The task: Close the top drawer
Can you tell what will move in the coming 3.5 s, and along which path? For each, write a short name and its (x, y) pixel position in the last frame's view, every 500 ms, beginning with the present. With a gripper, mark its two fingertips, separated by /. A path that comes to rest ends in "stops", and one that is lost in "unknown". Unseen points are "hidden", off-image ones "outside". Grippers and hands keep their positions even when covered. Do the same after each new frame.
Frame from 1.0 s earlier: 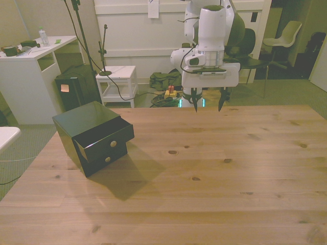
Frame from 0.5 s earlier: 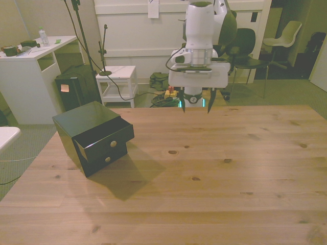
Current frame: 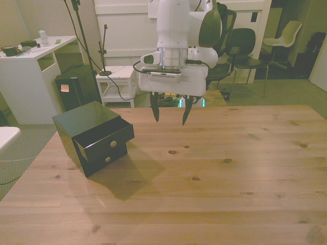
black drawer with wooden knob: (101, 137) (101, 137) (101, 137) (101, 137) (101, 137) (101, 137) (101, 135) (95, 129)
gripper: (159, 120)/(182, 123) (150, 140)/(177, 147) (138, 142)/(163, 151) (135, 141)/(153, 149) (136, 140)/(145, 145) (129, 135)/(130, 136) (127, 129)/(127, 129) (120, 123)/(120, 123)

